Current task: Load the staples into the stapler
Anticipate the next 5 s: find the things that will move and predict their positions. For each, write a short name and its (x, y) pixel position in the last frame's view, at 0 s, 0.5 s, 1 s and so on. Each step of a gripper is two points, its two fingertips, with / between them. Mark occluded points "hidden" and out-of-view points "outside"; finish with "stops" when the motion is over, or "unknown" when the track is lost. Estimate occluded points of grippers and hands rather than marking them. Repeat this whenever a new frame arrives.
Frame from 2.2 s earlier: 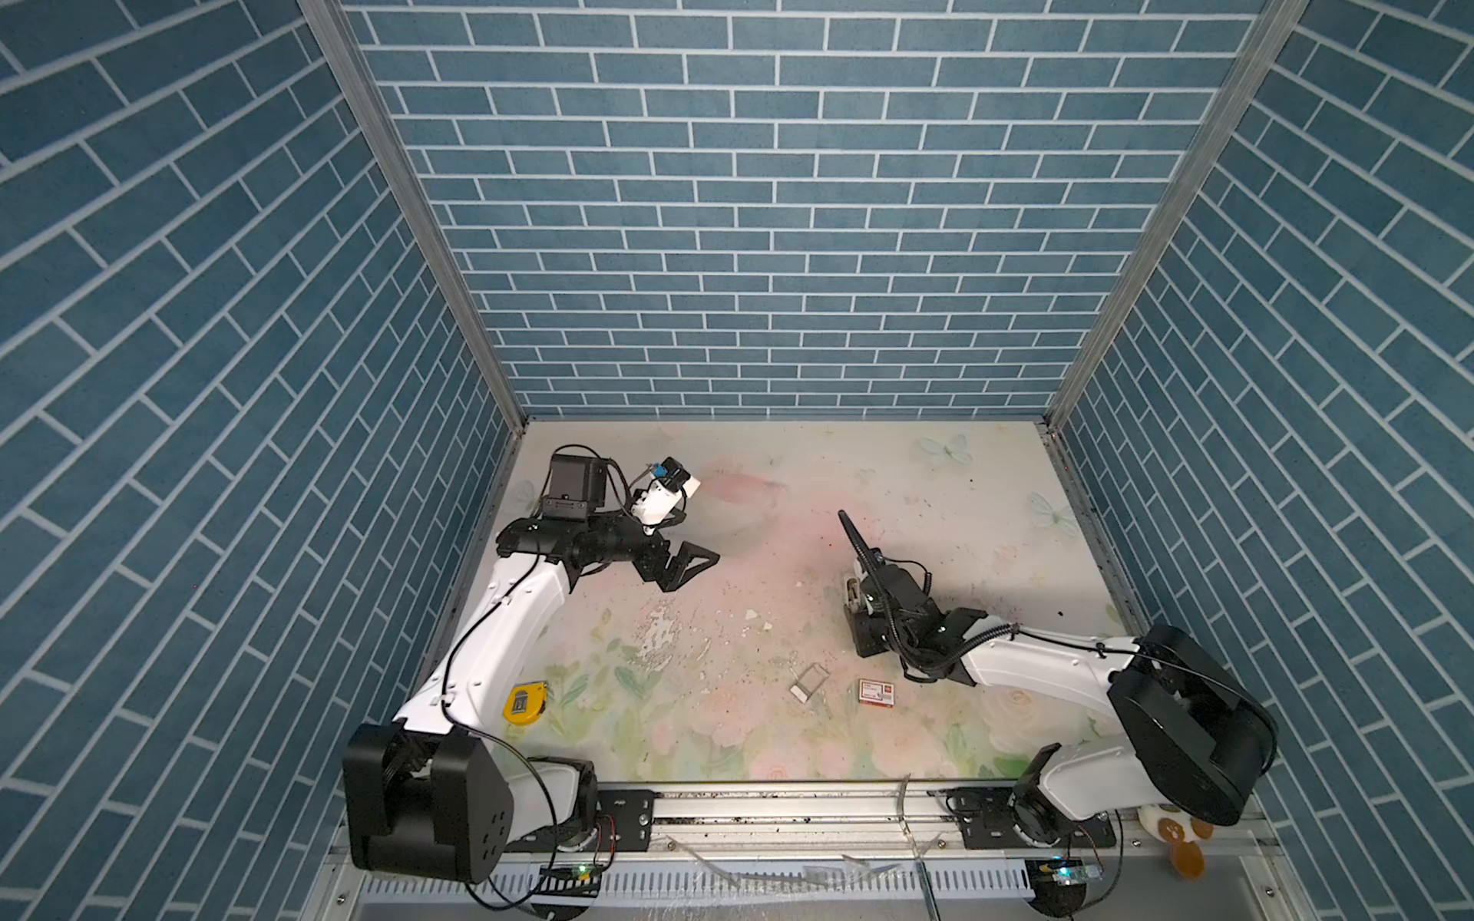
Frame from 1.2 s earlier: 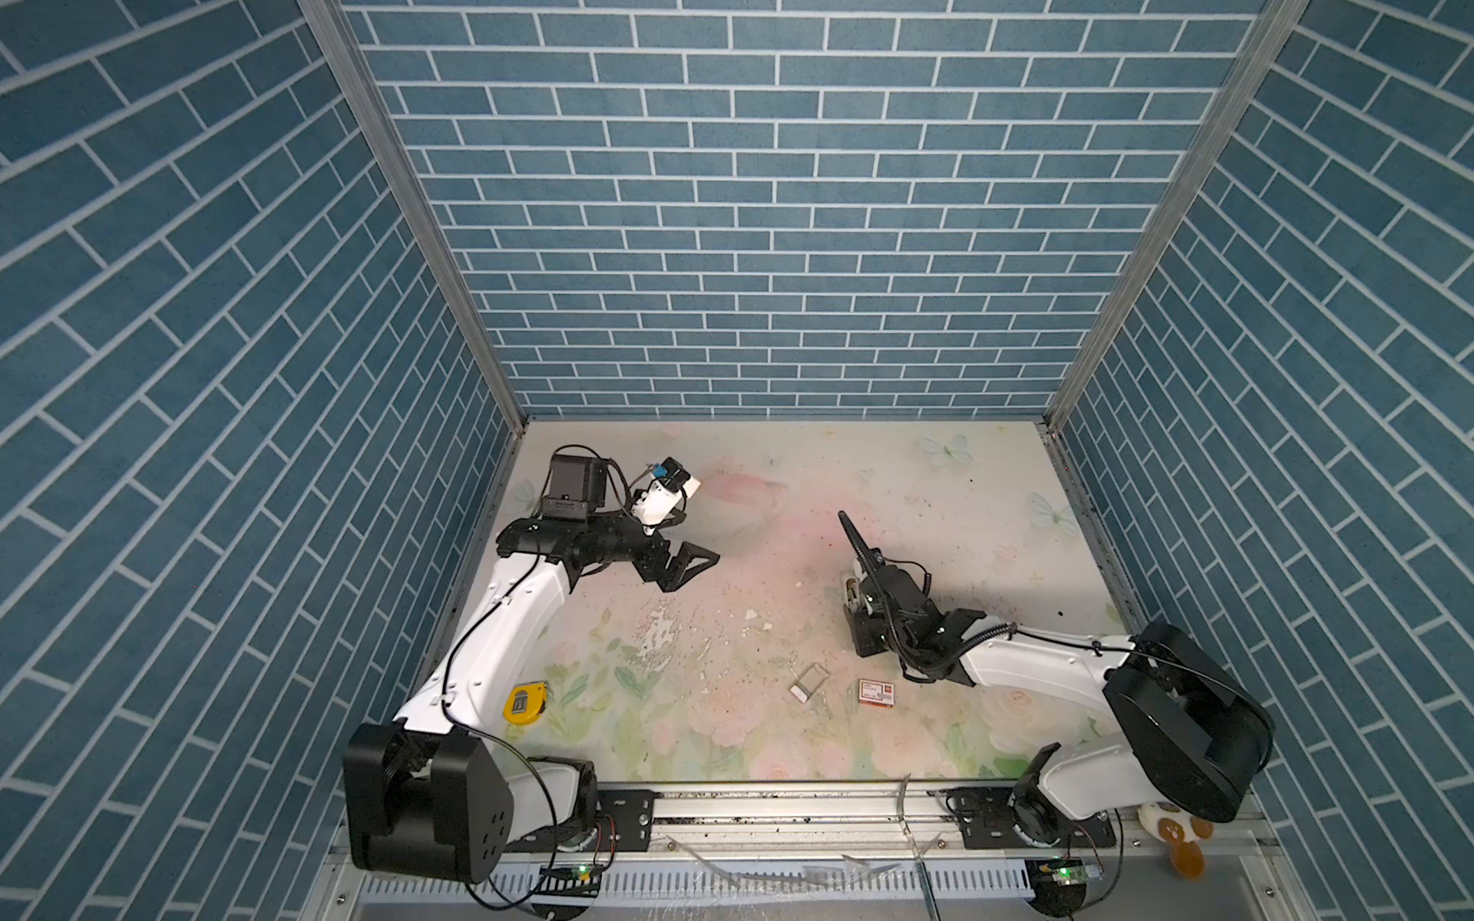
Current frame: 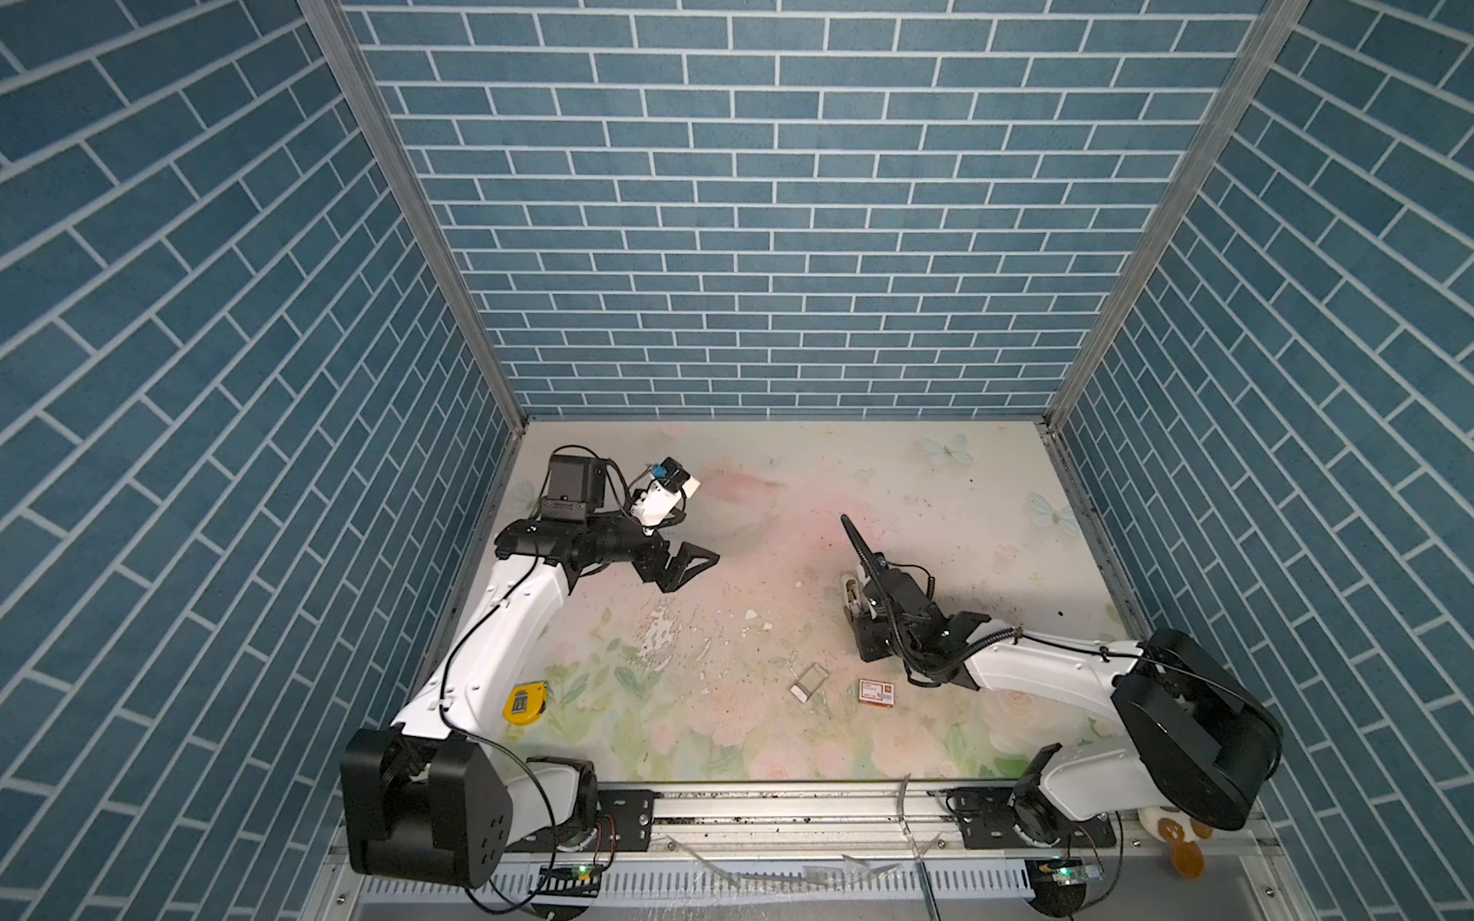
robot's right gripper: (858, 623)/(869, 621) (857, 626)/(871, 622) (863, 611)/(879, 607) (857, 604)/(873, 600) (856, 609)/(873, 606) (859, 613)/(875, 610) (852, 618)/(873, 613) (842, 633)/(857, 627) (821, 677)/(828, 673) (805, 677)/(813, 672) (801, 676)/(809, 671)

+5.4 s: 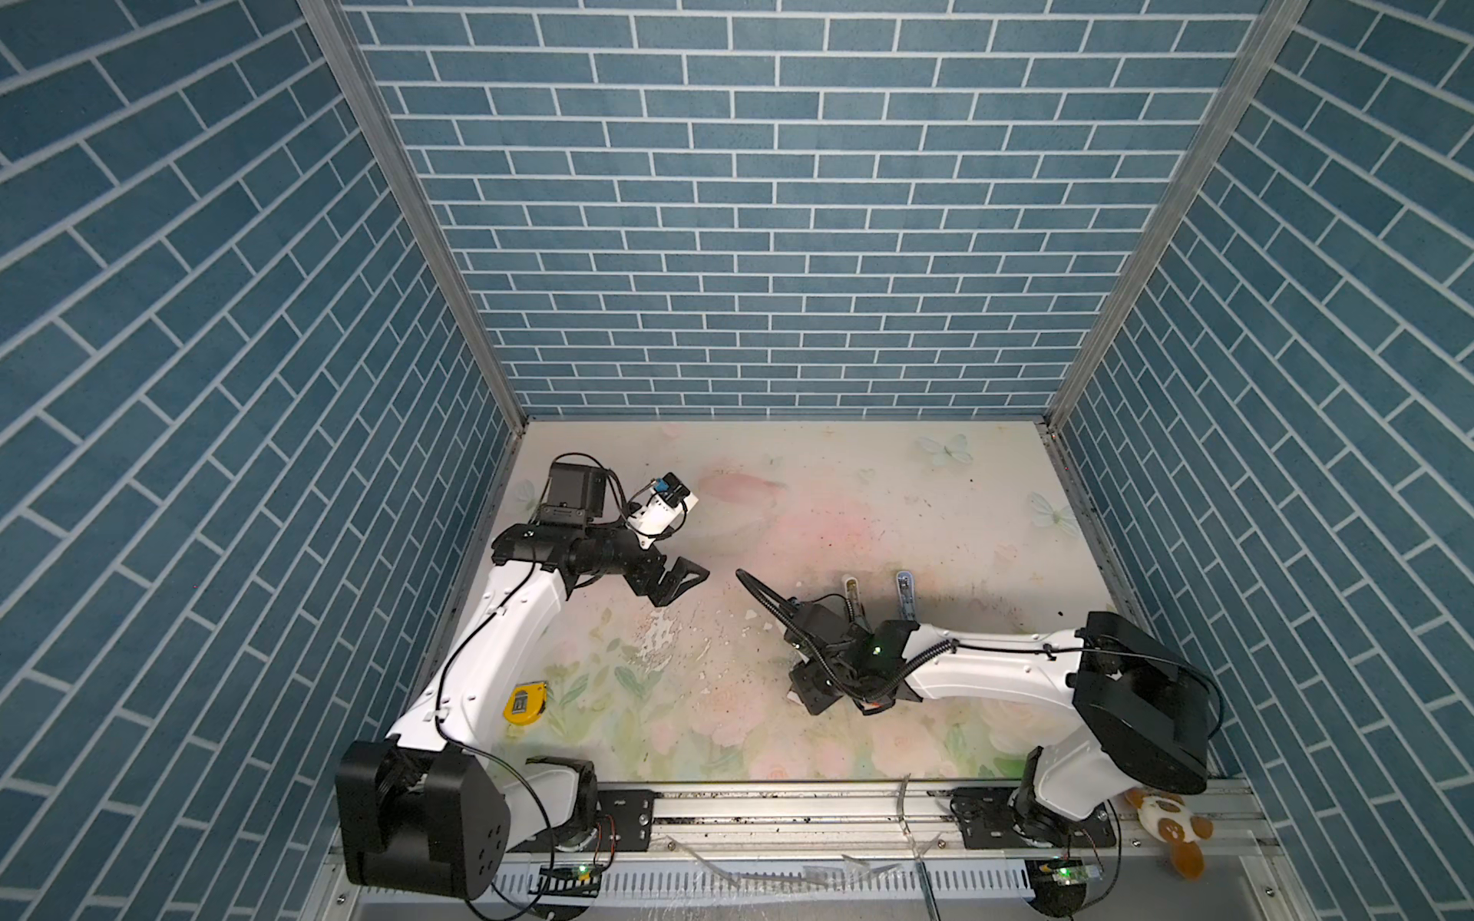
robot's right gripper: (797, 684)/(805, 678) (797, 693)/(806, 686) (794, 697)/(805, 690) (793, 699)/(803, 691) (803, 692)/(808, 688) (804, 690)/(810, 685) (806, 687)/(811, 684) (808, 673)/(813, 670) (819, 628)/(824, 626) (877, 601)/(883, 601) (906, 606)/(911, 606)

